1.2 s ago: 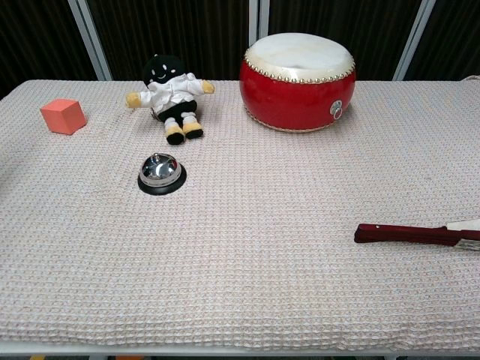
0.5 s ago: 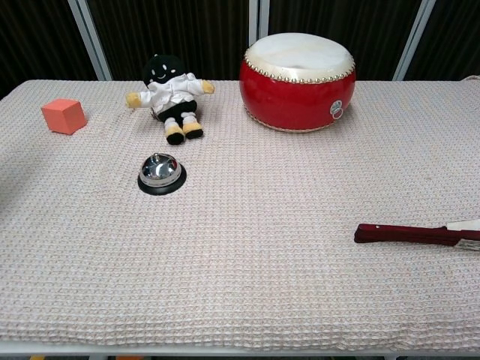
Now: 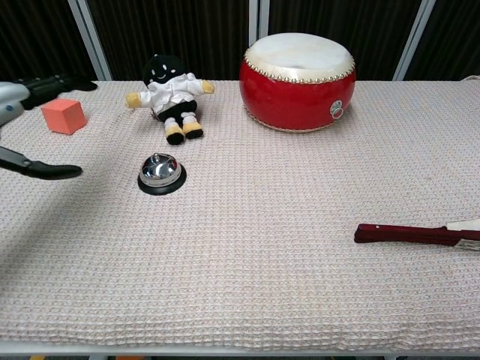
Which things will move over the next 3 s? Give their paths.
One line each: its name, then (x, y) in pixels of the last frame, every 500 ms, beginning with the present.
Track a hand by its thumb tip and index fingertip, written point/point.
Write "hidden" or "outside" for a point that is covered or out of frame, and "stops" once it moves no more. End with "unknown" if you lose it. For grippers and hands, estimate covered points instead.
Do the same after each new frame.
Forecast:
five-fingered robot hand: (81, 171)/(97, 86) (155, 188)/(171, 111) (176, 200)/(190, 131) (179, 219)/(192, 153) (180, 222)/(193, 158) (184, 221)/(195, 157) (186, 214)/(197, 148)

